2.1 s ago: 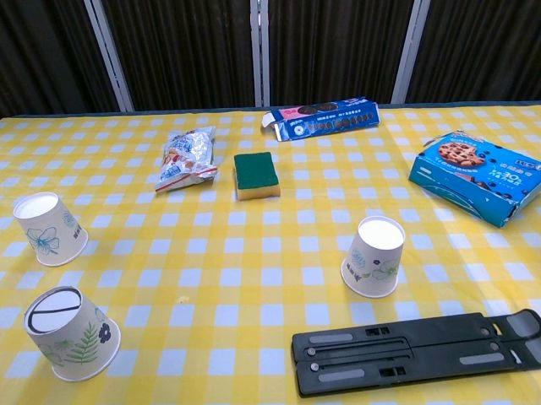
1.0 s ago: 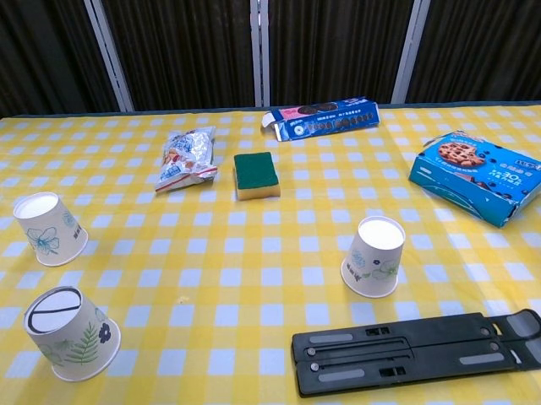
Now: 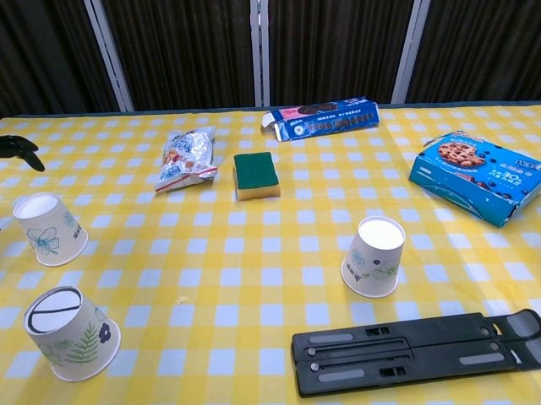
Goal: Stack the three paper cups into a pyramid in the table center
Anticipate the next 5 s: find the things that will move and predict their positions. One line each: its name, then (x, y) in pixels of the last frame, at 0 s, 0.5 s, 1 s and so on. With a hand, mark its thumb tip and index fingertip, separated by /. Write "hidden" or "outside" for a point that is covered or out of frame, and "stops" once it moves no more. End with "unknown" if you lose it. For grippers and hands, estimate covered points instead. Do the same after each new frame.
paper cup with blue flower: (51, 230) (46, 229) (48, 220) (105, 200) (180, 204) (234, 222) (241, 230) stops
left robot hand: (1, 230)/(42, 170) (15, 232)/(49, 186) (24, 226)/(48, 189) (83, 206)/(107, 169) (160, 208)/(184, 170) (216, 225)/(240, 185) (200, 208)/(239, 131) (71, 196)/(109, 105) (0, 254)/(34, 165) (6, 322)/(50, 239) (20, 346)/(106, 271)

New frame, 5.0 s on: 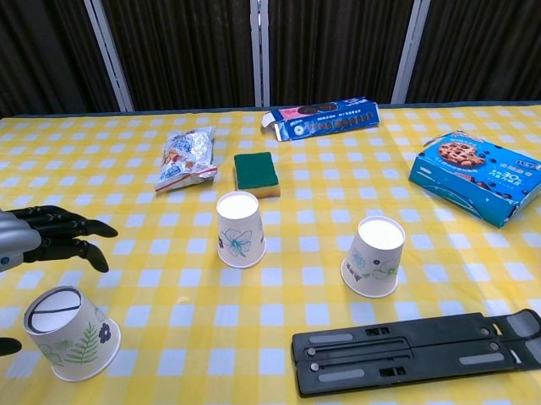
paper cup with blue flower: (241, 230) (241, 230) (241, 230) (244, 230) (257, 230) (268, 230) stops
paper cup with green fern and black line: (73, 334) (77, 329) (102, 246) (169, 214) (205, 221) (216, 225) stops
left robot hand: (20, 346)/(106, 271) (46, 339)/(96, 299) (78, 252)/(116, 218) (153, 217)/(179, 188) (193, 223)/(217, 192) (203, 225)/(233, 182) (160, 216)/(201, 138) (44, 192)/(85, 89) outside outside outside
right robot hand: outside outside outside outside outside outside outside outside (484, 263)/(443, 166) (393, 283)/(336, 199) (385, 260)/(343, 195)

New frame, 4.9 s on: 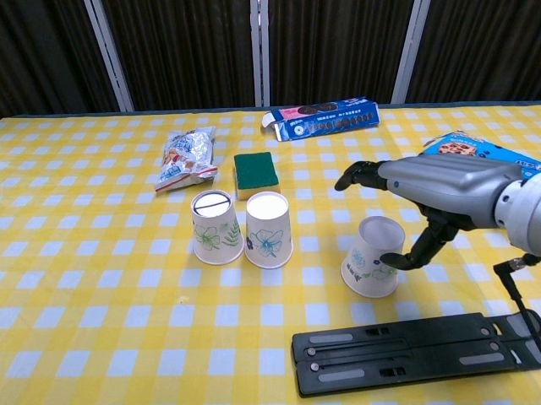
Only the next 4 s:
paper cup with green flower: (374, 257) (376, 261) (372, 256) (318, 186) (252, 161) (228, 175) (238, 177) (241, 183) (243, 185)
right robot hand: (381, 258)/(337, 188) (400, 268)/(365, 224) (391, 256)/(362, 222) (338, 186)/(309, 147) (268, 160)/(241, 117) (237, 175)/(216, 135) (247, 175)/(227, 138) (258, 171)/(225, 111) (362, 152)/(322, 64)

